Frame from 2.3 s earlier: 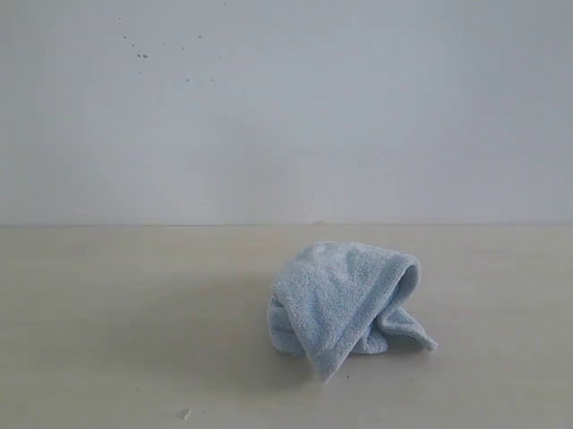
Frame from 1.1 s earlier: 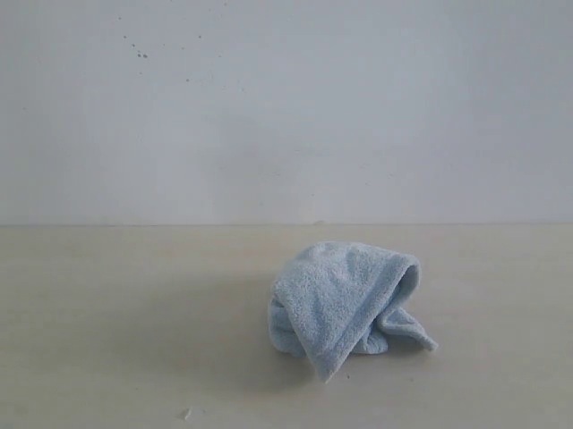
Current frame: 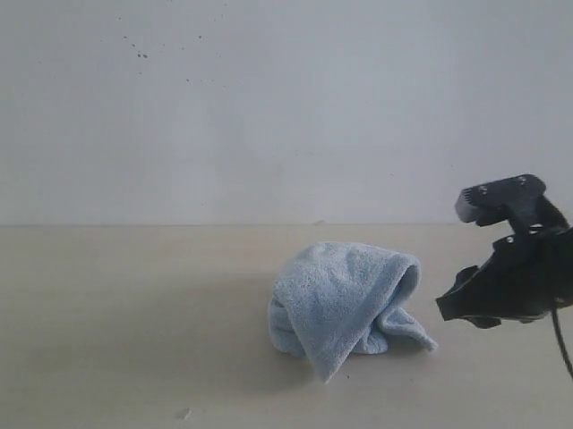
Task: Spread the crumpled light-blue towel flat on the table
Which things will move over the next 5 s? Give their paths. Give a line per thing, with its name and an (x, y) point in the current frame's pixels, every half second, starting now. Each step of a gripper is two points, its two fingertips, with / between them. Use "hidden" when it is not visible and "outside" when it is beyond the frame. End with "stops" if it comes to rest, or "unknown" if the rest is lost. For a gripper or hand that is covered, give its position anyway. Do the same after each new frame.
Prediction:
light-blue towel: (342, 304) (342, 304) (340, 303) (337, 302) (313, 304) (389, 312) (430, 300) (456, 309) (471, 329) (480, 345) (479, 347)
robot's right gripper: (443, 307)/(478, 295) (412, 350)/(435, 330) (409, 340)/(419, 331) (413, 317)/(414, 316) (415, 258)/(416, 257) (491, 158)/(492, 158) (555, 89)/(557, 88) outside outside outside outside

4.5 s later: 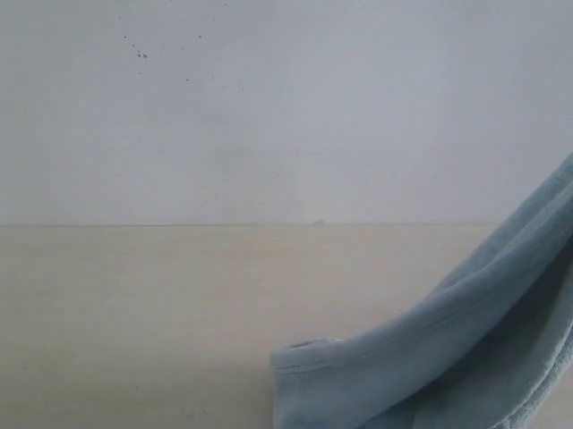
light-blue towel: (480, 345) (479, 347) (479, 350) (485, 358) (487, 376) (492, 404) (492, 408) (489, 407) (483, 405) (480, 404) (473, 401)
robot's left gripper: outside outside outside (187, 261)/(237, 291) (252, 313)/(288, 346) (279, 315)/(313, 350) (294, 355)/(326, 390) (341, 347)/(367, 380) (316, 342)/(338, 362) (306, 339)/(334, 364) (308, 347)/(326, 363)

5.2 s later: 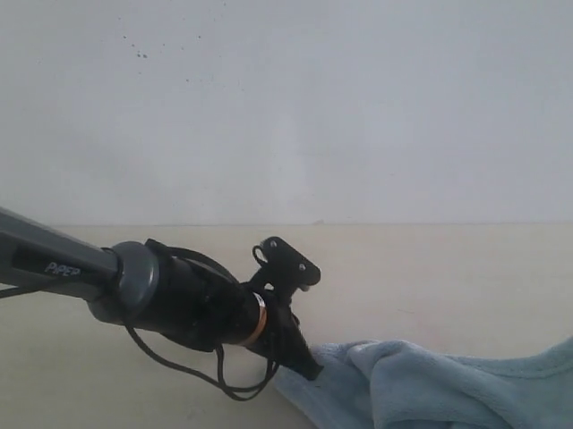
light-blue towel: (469, 400) (469, 400) (469, 400) (469, 400) (469, 400) (469, 400) (469, 400) (446, 371) (417, 334) (327, 325) (265, 362)
robot's left gripper: (291, 328)/(293, 330) (307, 293)/(309, 295) (235, 207)/(238, 208) (236, 307)/(271, 312) (260, 350)/(289, 360) (283, 366)/(312, 379) (292, 374)/(298, 377) (283, 311)/(286, 312) (175, 212)/(179, 213) (48, 104)/(52, 105) outside

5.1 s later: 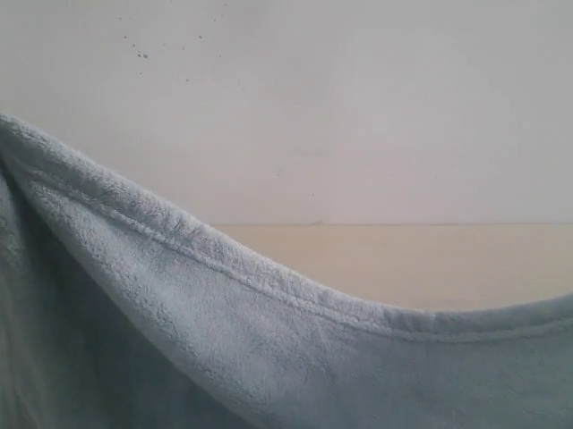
light-blue towel: (260, 371) (353, 408) (554, 399) (543, 363) (533, 364) (530, 356) (527, 353) (524, 350) stops
robot's left gripper: outside outside outside (43, 207)/(48, 208) (109, 260)/(136, 270) (104, 420)/outside outside outside outside outside outside
robot's right gripper: outside outside outside outside (564, 180)/(565, 180) (564, 159)/(566, 159) (558, 154)/(559, 153) (544, 148)/(546, 148) (543, 145)/(545, 145) stops

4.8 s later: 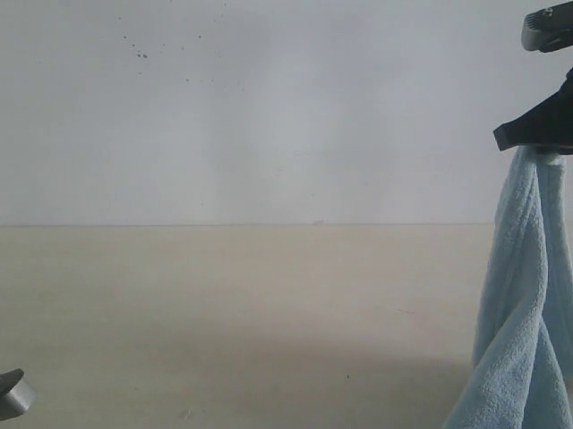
light-blue towel: (523, 349) (523, 349) (520, 349) (467, 367) (366, 351) (302, 336) (285, 380) (279, 398) (289, 368) (296, 360) (299, 364)
robot's left gripper: outside outside outside outside (35, 294)/(55, 296) outside outside outside outside/(9, 221) (79, 237)/(97, 239) (21, 195)/(80, 200)
robot's right gripper: (542, 143)/(544, 143) (542, 143)/(544, 142) (542, 143)/(544, 143) (542, 144)/(544, 144) outside outside outside outside outside (523, 198)/(524, 197) (497, 170)/(530, 158)

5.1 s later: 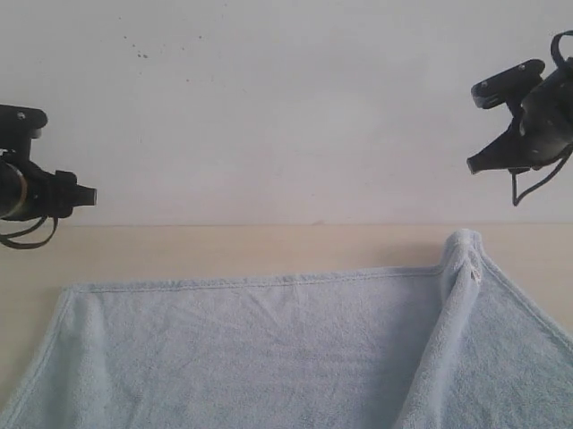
light-blue towel: (299, 365) (299, 365) (299, 365) (299, 365) (301, 365) (309, 365) (326, 365) stops
robot's left gripper: (10, 190)/(68, 195) (24, 269)/(80, 270) (25, 262)/(79, 261) (23, 257)/(77, 257) (23, 257)/(77, 257) (23, 257)/(77, 257) (48, 261)/(98, 264) (28, 200)/(81, 204) outside/(16, 157) outside outside
robot's right gripper: (513, 162)/(538, 153) (567, 268)/(567, 268) outside outside outside outside outside outside outside outside outside

